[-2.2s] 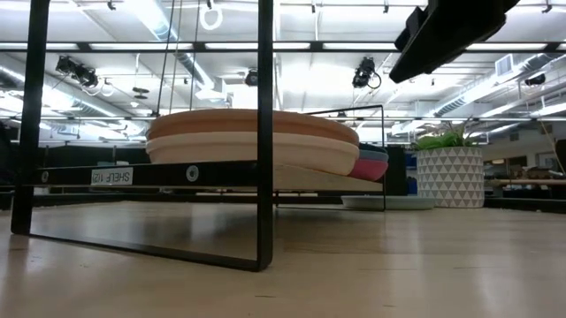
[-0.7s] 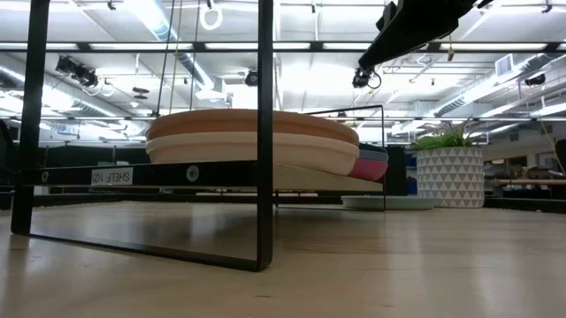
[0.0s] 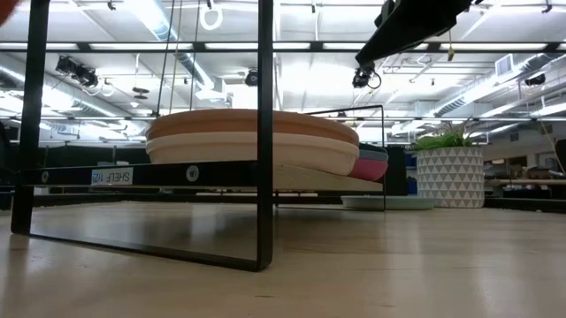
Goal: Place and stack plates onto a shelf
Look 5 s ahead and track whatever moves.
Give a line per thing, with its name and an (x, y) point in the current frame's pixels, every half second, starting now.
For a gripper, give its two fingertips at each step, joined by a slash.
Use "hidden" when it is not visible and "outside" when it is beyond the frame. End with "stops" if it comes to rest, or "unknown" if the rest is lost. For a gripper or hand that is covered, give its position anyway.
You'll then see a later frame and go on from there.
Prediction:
red plate: (2, 4) hidden (241, 2) (284, 68) (317, 108) (322, 130) (325, 143) stops
robot's left gripper: outside outside outside (246, 57)/(245, 57) (263, 116)/(263, 116) (270, 124)/(266, 125) (282, 93)/(277, 96) (228, 2)/outside (226, 49)/(222, 48) (228, 54)/(225, 53) (237, 46)/(233, 45)
robot's right gripper: (361, 58)/(360, 60) (366, 54)/(364, 57) (410, 28)/(410, 30) outside outside outside (422, 10)/(422, 11) (446, 65)/(446, 65) outside outside outside

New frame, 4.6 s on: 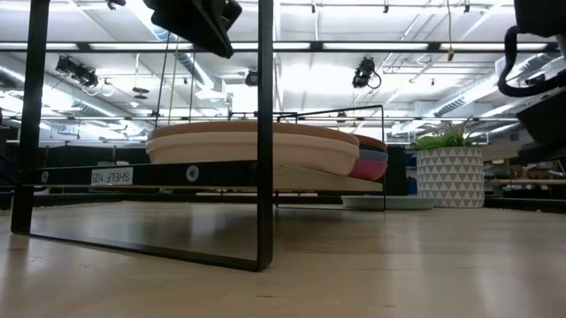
beige plate: hidden (562, 125) (493, 90) (423, 55) (354, 19) (314, 9) (274, 16) (242, 46) (247, 61) (254, 76) (254, 110)
robot's left gripper: (228, 53)/(224, 52) (250, 33)/(246, 34) outside/(285, 12) outside/(285, 24) outside outside outside (201, 2)/outside (203, 30)/(194, 28) (211, 40)/(198, 39) (214, 23)/(186, 19)
robot's right gripper: outside outside (449, 92)/(450, 94) (403, 94)/(404, 95) (365, 71)/(365, 73) outside outside outside outside outside outside

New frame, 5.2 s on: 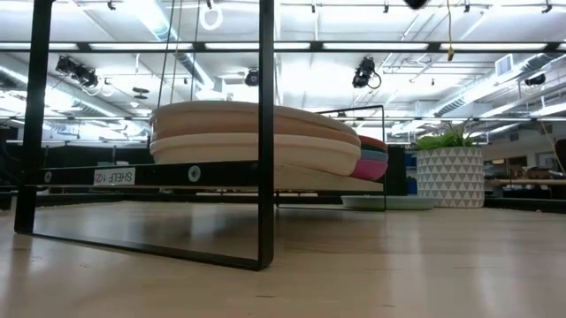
beige plate: (254, 123) (254, 123) (250, 123) (236, 126) (236, 126) (236, 126) (236, 126) (232, 127) (232, 129) stops
terracotta plate: (256, 138) (256, 138) (252, 138) (238, 138) (238, 138) (238, 138) (238, 138) (230, 139) stops
peach plate: (256, 152) (256, 152) (252, 152) (238, 154) (238, 154) (238, 154) (238, 154) (230, 154) stops
robot's left gripper: outside outside outside (202, 21)/(191, 15) (179, 100)/(159, 93) (168, 112)/(141, 103) (160, 125)/(133, 117) (147, 139)/(119, 128) (164, 40)/(136, 21) (178, 37)/(156, 19) (173, 40)/(150, 22)
robot's right gripper: outside (384, 78)/(378, 85) (348, 165)/(344, 166) (347, 134)/(341, 137) (388, 66)/(381, 74) (389, 64)/(382, 72) (383, 61)/(377, 69) (382, 60)/(376, 68) (395, 92)/(390, 96) (328, 123)/(328, 124) (373, 113)/(371, 114)

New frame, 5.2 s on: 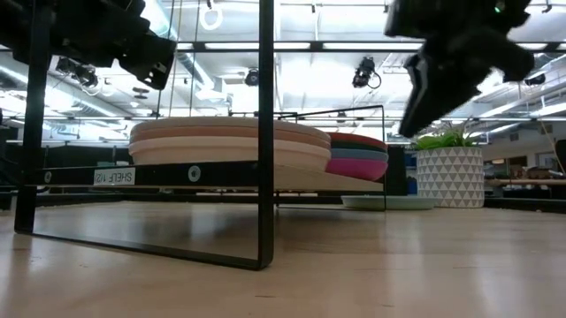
red plate: (325, 143) (325, 143) (325, 143) (321, 143) (302, 142) stops
beige plate: (231, 133) (231, 133) (231, 133) (224, 132) (195, 128) stops
pale green plate: (389, 202) (389, 202) (389, 202) (389, 202) (389, 202) (389, 202) (389, 202) (392, 203) (404, 204) (426, 200) (442, 156)
terracotta plate: (230, 140) (230, 140) (230, 140) (223, 140) (194, 137) stops
peach plate: (230, 154) (230, 154) (230, 154) (223, 153) (194, 151) stops
black-framed wooden shelf: (214, 172) (214, 172) (214, 172) (206, 172) (173, 171) stops
robot's left gripper: (171, 44)/(147, 26) (165, 63)/(141, 46) (169, 51)/(145, 34) (150, 42)/(119, 22) (138, 42)/(104, 21) (135, 52)/(101, 31) (146, 57)/(116, 37) (146, 59)/(116, 39) (146, 58)/(116, 39) outside outside
robot's right gripper: (404, 135)/(401, 133) (425, 153)/(423, 150) (419, 168)/(418, 165) (389, 161)/(389, 158) (370, 152)/(371, 149) (396, 188)/(397, 186) (398, 197)/(401, 192) (400, 201)/(402, 198) (418, 212)/(418, 210) (429, 209)/(429, 209) (443, 148)/(443, 149)

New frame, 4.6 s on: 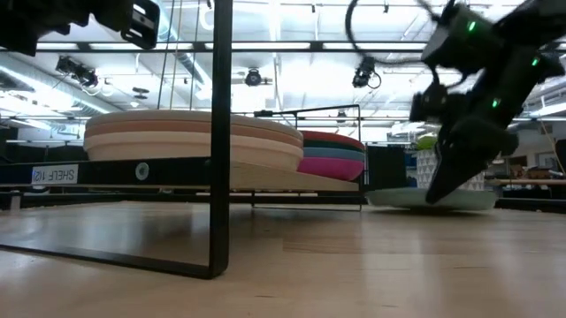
pale green plate: (431, 199) (445, 146) (424, 73) (372, 37) (312, 11) (270, 17) (242, 44) (213, 71) (201, 105) (196, 119) (196, 119)
robot's left gripper: outside outside outside outside outside outside outside outside outside outside (140, 13)/outside
robot's right gripper: (429, 203)/(429, 203) (442, 125)/(442, 125) (430, 26)/(430, 27) outside outside outside outside (257, 24)/(254, 28) (258, 22)/(253, 29) (292, 45)/(287, 51) (301, 101)/(298, 105)

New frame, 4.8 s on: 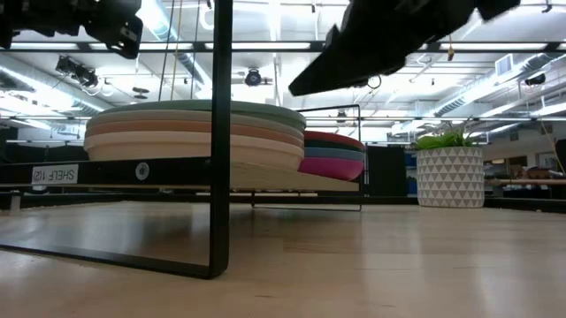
robot's left gripper: (137, 1)/outside (137, 28)/(111, 9) (147, 45)/(126, 32) (140, 62)/(120, 49) (135, 67)/(115, 56) stops
robot's right gripper: (297, 87)/(294, 90) (345, 16)/(339, 23) (395, 31)/(392, 35) (436, 6)/(433, 11) (464, 20)/(461, 24) (464, 34)/(461, 38) (463, 47)/(460, 51) stops

